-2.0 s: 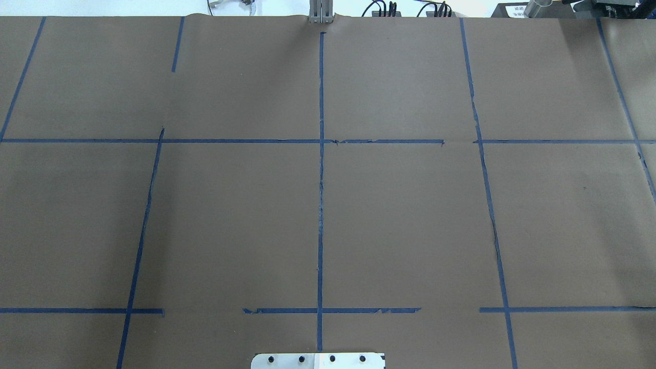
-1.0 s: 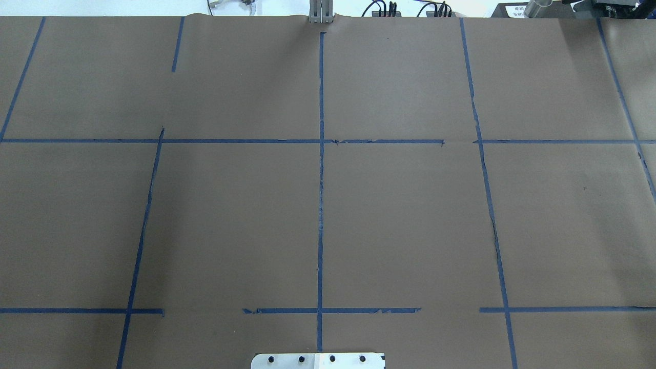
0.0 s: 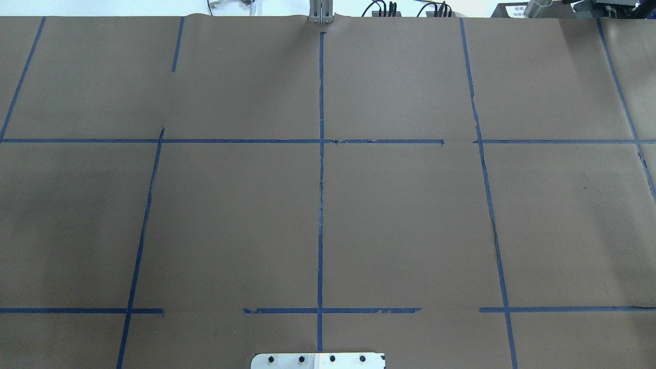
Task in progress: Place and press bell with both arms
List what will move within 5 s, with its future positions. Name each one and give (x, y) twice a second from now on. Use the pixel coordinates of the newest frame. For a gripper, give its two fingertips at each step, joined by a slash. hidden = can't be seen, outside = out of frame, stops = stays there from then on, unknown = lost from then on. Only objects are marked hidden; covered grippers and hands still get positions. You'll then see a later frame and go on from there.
light blue bell: hidden hidden hidden hidden hidden hidden hidden hidden hidden (48, 152) (163, 153)
robot's left gripper: outside outside outside outside outside outside outside outside outside/(7, 195) (41, 150)/(67, 153) (151, 151)/(178, 151)

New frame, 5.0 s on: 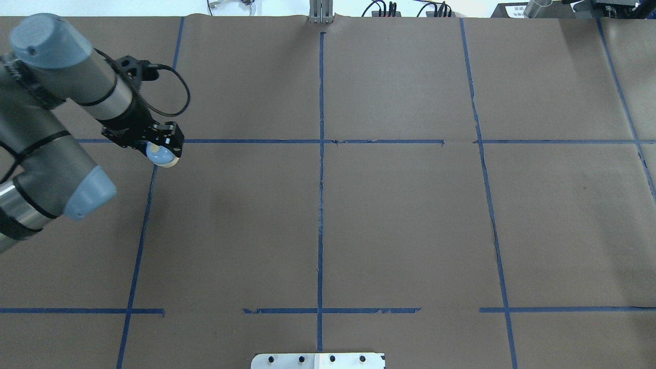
light blue bell: (163, 153) (259, 154) (310, 155) (319, 161) stops
robot's left gripper: (151, 151)/(178, 151) (247, 154)/(273, 152) (295, 155)/(320, 151) (303, 161)/(332, 157) (302, 156)/(339, 152) (239, 141)/(279, 142) (100, 133)/(140, 143) outside outside outside outside

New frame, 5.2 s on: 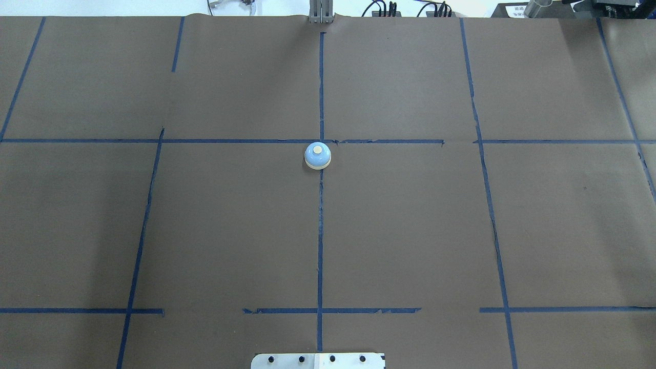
robot's right gripper: outside (650, 150)/outside (472, 141)/(514, 140) (347, 139)/(387, 141) (295, 135)/(328, 139) (312, 144)/(316, 145) (317, 151)/(317, 151) (317, 149)/(317, 149) (323, 121)/(324, 121) (390, 93)/(414, 96) (540, 101)/(576, 95)

